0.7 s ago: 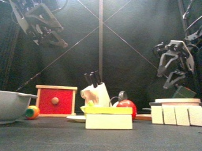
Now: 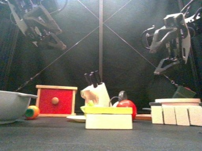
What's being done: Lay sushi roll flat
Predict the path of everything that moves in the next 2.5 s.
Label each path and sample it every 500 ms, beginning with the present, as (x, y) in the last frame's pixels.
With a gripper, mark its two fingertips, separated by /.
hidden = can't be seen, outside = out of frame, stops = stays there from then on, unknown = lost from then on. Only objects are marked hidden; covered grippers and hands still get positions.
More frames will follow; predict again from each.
dark green sushi roll: (184, 95) (184, 95) (189, 97) (189, 97) (188, 100) (186, 102)
robot's right gripper: (152, 47)/(156, 68) (173, 65)/(180, 84) (169, 71)/(177, 83) (172, 73)/(181, 85) (177, 78)/(186, 88) (174, 82)/(183, 91)

